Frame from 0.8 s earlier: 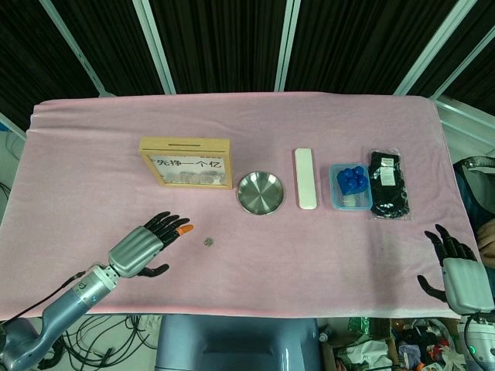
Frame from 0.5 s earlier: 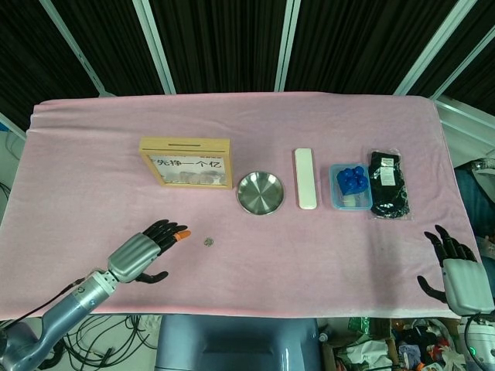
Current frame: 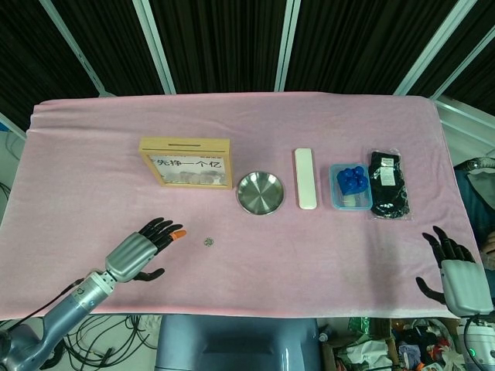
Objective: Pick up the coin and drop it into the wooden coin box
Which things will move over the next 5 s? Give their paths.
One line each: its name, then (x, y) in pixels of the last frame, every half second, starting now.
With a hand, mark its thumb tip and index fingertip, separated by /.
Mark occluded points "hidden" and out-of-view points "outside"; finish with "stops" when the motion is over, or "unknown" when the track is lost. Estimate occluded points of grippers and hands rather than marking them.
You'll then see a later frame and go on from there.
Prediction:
small silver coin: (209, 242) (209, 242) (209, 242) (209, 242) (209, 242) (209, 242) (208, 242) (203, 242) (191, 245) (190, 244) (171, 225)
left robot hand: (164, 270)/(186, 232) (185, 252)/(199, 233) (195, 246)/(206, 234) (198, 247)/(208, 239) (201, 248)/(211, 241) (204, 249)/(212, 241) (204, 250)/(211, 243) (200, 248)/(204, 243) (193, 248)/(193, 246) (192, 247)/(193, 244) (173, 227)/(174, 225)

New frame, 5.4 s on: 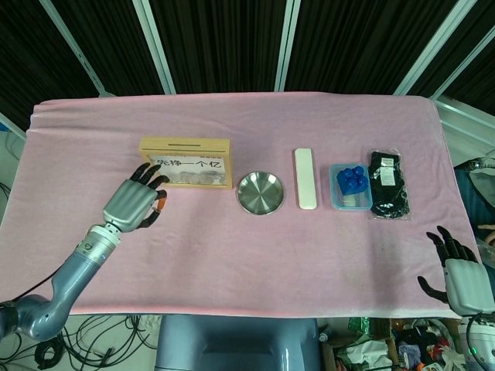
small silver coin: (156, 209) (161, 167) (171, 139) (177, 139) (179, 142) (182, 143) (186, 143) (189, 142) (190, 143) hidden hidden
left robot hand: (158, 212)/(159, 209) (162, 169)/(162, 166) (172, 141)/(173, 138) (178, 141)/(179, 138) (180, 143)/(180, 140) (182, 145)/(182, 142) (185, 145)/(185, 142) (187, 144)/(190, 140) (187, 144)/(193, 141) (184, 146)/(191, 137) (164, 155)/(179, 124)

